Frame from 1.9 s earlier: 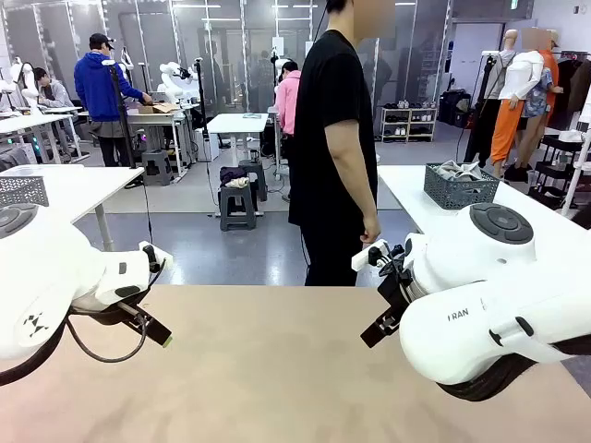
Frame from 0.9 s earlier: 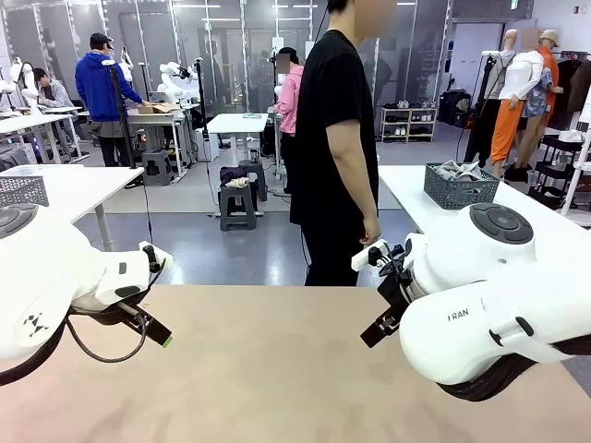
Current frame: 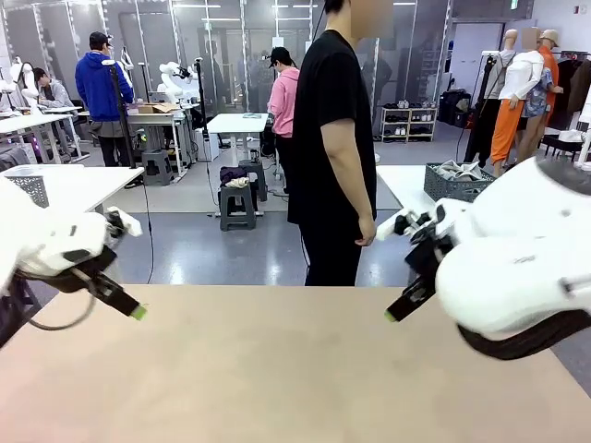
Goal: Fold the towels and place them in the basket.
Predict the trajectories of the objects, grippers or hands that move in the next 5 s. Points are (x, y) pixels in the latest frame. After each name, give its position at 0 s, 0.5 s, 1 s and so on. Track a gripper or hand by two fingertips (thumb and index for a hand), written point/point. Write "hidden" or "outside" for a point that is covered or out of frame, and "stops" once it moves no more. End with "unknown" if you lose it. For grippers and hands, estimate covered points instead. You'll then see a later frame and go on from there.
dark gray perforated basket: (461, 186) (461, 186) (461, 186) (461, 186) (461, 186) (461, 186) (461, 186) (461, 186) (461, 186) (439, 186) (435, 168)
blue-gray towel: (459, 174) (459, 174) (459, 174) (459, 174) (459, 174) (459, 174) (459, 174) (459, 174) (459, 174) (440, 173) (435, 157)
gray towel: (452, 173) (452, 173) (452, 173) (452, 173) (452, 173) (452, 173) (452, 173) (452, 173) (452, 173) (433, 171) (429, 156)
hand on the left: (373, 239)/(356, 243) (372, 239)/(356, 244) (372, 239)/(356, 242) (374, 232)/(358, 236) (375, 226)/(359, 230) (380, 223)/(364, 228) (399, 214)/(386, 220) (436, 189)/(427, 197) (477, 177)/(480, 187) (453, 175)/(456, 186) (445, 156)/(448, 166)
hand on the right: outside outside outside outside outside outside outside outside (432, 157)/(439, 163) (421, 157)/(428, 163) (424, 145)/(431, 148)
robot's left gripper: (136, 312)/(112, 291) (47, 269)/(39, 239) (10, 256)/(9, 224) (12, 256)/(10, 224) outside outside outside outside outside outside outside
robot's right gripper: (422, 288)/(394, 313) (498, 235)/(476, 263) (531, 239)/(521, 270) (532, 237)/(521, 267) (552, 188)/(544, 216) (589, 124)/outside outside outside outside outside outside

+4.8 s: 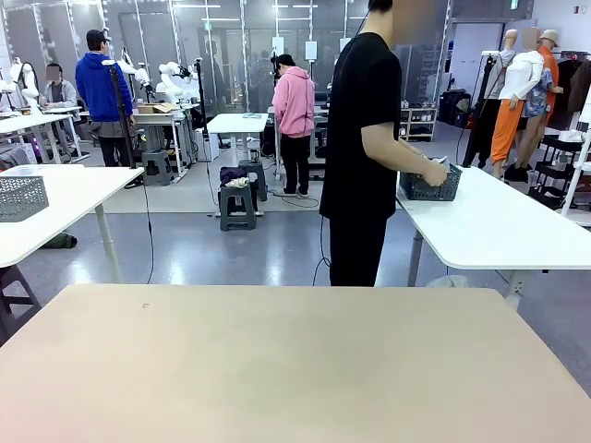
dark gray perforated basket: (429, 181) (444, 149) (452, 132) (458, 117) (459, 98) (461, 116) (483, 152) (504, 188) (522, 212) (534, 217) (544, 221)
green towel with white tag: hidden hidden hidden hidden (437, 153) (437, 165) stops
light green towel: hidden hidden hidden hidden (446, 139) (457, 171) (459, 174) stops
blue-gray towel: (431, 169) (440, 140) (436, 147) (430, 163) (426, 173) stops
gray towel: (425, 167) (435, 139) (427, 145) (415, 161) (407, 170) stops
hand on the left: (443, 167)/(444, 178) (449, 139)/(453, 147) (455, 123)/(460, 130) (461, 110)/(467, 116) (460, 94)/(468, 98) (449, 115)/(457, 120) (414, 164)/(414, 170) (379, 213)/(370, 219) (362, 242)/(348, 249) (373, 241)/(357, 249) (383, 242)/(365, 250)
hand on the right: (422, 155)/(428, 161) (428, 130)/(435, 130) (431, 118)/(438, 118) (434, 111)/(441, 112) (431, 96)/(440, 95) (433, 102)/(441, 101) (454, 134)/(465, 134) (474, 166)/(488, 167) (480, 186)/(495, 188) (465, 186)/(478, 189) (449, 182)/(460, 184)

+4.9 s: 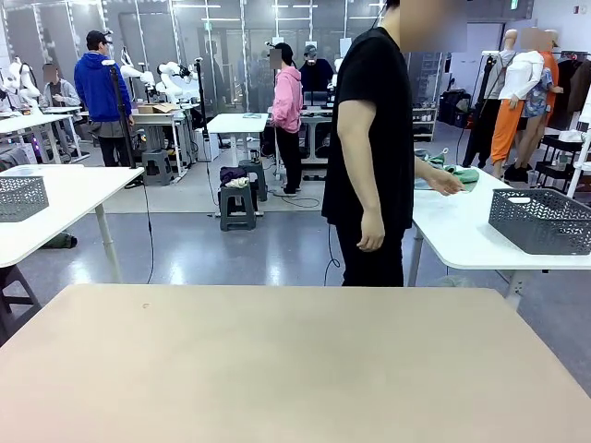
green towel with white tag: (437, 165) (437, 165) (435, 160) (431, 139) (428, 130) (398, 168) (371, 186) (307, 214) (278, 244) (259, 216) (252, 298)
hand on the left: (381, 241)/(364, 248) (388, 248)/(370, 257) (383, 257)/(364, 265) (379, 265)/(359, 273) (421, 199)/(413, 214) (410, 151)/(414, 160) (370, 151)/(376, 157) (300, 168)/(305, 177) (243, 215)/(246, 227) (193, 168)/(195, 193) (182, 217)/(180, 248)
hand on the right: (452, 186)/(464, 189) (436, 167)/(444, 166) (426, 148)/(432, 144) (431, 113)/(437, 107) (428, 95)/(432, 90) (410, 123)/(418, 117) (382, 139)/(382, 148) (311, 153)/(310, 164) (298, 193)/(296, 202) (321, 158)/(319, 171) (338, 215)/(339, 235)

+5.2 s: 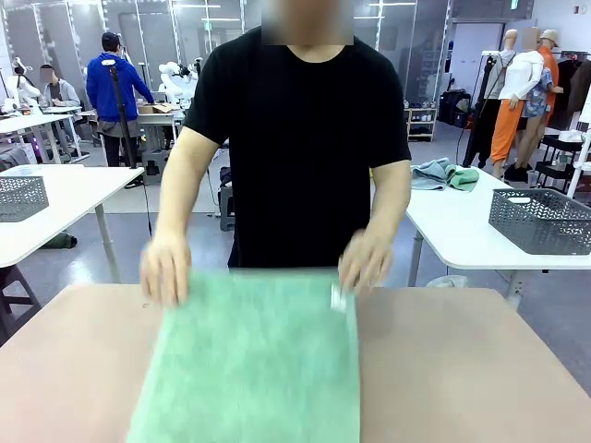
green towel with white tag: (252, 364) (268, 379) (267, 372) stops
hand on the left: (187, 269)/(183, 301) (212, 313)/(209, 336) (214, 297)/(206, 318) (217, 277)/(206, 289) (248, 275)/(249, 286) (286, 271)/(279, 285) (386, 243)/(375, 255) (414, 235)/(407, 247) outside outside outside
hand on the right: (343, 268)/(344, 291) (336, 315)/(339, 335) (333, 296)/(341, 315) (336, 262)/(353, 272) (340, 233)/(347, 244) (348, 226)/(354, 239) outside outside outside outside outside
robot's left gripper: outside outside outside outside outside outside (57, 278)/(83, 245) (72, 321)/(95, 285) (74, 321)/(96, 286) (78, 324)/(100, 288) (127, 349)/(143, 311)
robot's right gripper: outside outside outside outside outside (542, 143)/(558, 170) (440, 209)/(450, 241) (399, 255)/(394, 291) (394, 265)/(390, 302) (389, 264)/(385, 301) (364, 297)/(361, 338)

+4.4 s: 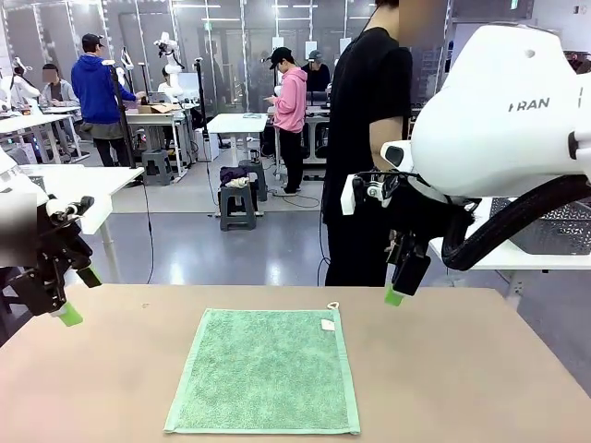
blue-gray towel: hidden hidden (425, 164) (421, 169) (442, 157) (463, 145) (454, 167) (437, 194) (434, 197) stops
hand on the left: outside outside (423, 140)/(431, 145) (436, 137)/(442, 142) (463, 125)/(468, 131) (490, 113)/(494, 119) (464, 160)/(466, 170) (432, 184)/(429, 197) (453, 187)/(450, 200) (470, 194)/(466, 206) (473, 201)/(468, 213)
hand on the right: outside outside (416, 138)/(427, 137) (425, 132)/(433, 130) (438, 117)/(446, 113) (450, 103)/(459, 96) (433, 143)/(440, 138) (413, 168)/(420, 170) outside outside outside
robot's left gripper: (75, 322)/(97, 286) (119, 342)/(136, 304) (145, 384)/(159, 345) (147, 427)/(162, 381) (151, 429)/(167, 381) (152, 428)/(168, 380) (165, 430)/(180, 382) (173, 438)/(188, 390) outside/(188, 399) outside/(186, 403) outside/(184, 409)
robot's right gripper: (393, 265)/(389, 301) (367, 286)/(364, 326) (349, 344)/(344, 389) (352, 376)/(347, 423) (353, 379)/(348, 427) (352, 380)/(349, 427) (350, 391)/(351, 441) (342, 400)/outside (343, 410)/outside (345, 414)/outside (349, 418)/outside

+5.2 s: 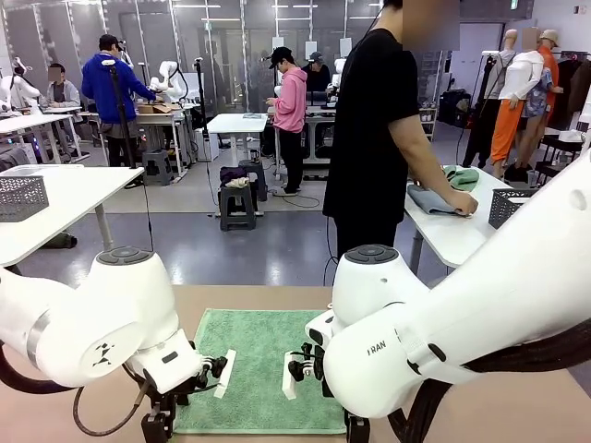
green towel with white tag: (267, 370) (266, 370) (265, 371) (265, 371) (265, 369) (264, 363) (264, 350) (264, 346) (264, 345) (263, 341) (263, 338)
blue-gray towel: (435, 200) (438, 195) (440, 189) (441, 193) (440, 202) (440, 203) (440, 203) (440, 203) (440, 203) hidden hidden
hand on the left: (474, 204)/(469, 215) (460, 201)/(456, 213) (445, 198)/(443, 210) (439, 201)/(437, 213) (439, 207)/(436, 219) (443, 205)/(440, 217) (449, 203)/(447, 215) (453, 204)/(451, 215) (452, 207)/(450, 218) outside outside
hand on the right: outside outside (443, 160)/(452, 163) (446, 177)/(456, 179) (449, 200)/(461, 201) (448, 203)/(459, 206) outside outside outside outside outside
robot's left gripper: outside/(184, 412) (176, 424)/(179, 416) (176, 420)/(177, 417) (176, 420)/(177, 416) (176, 419)/(177, 416) (180, 395)/(181, 391) (180, 350)/(181, 347) (177, 348)/(178, 345) (179, 340)/(180, 337) (189, 320)/(190, 318) (196, 312)/(197, 310)
robot's right gripper: (348, 423)/outside (345, 428)/(345, 437) (345, 430)/(345, 432) (344, 424)/(345, 427) (345, 425)/(346, 428) (343, 398)/(344, 401) (341, 356)/(342, 359) (340, 351)/(340, 354) (337, 344)/(337, 347) (333, 323)/(334, 326) (329, 316)/(330, 318)

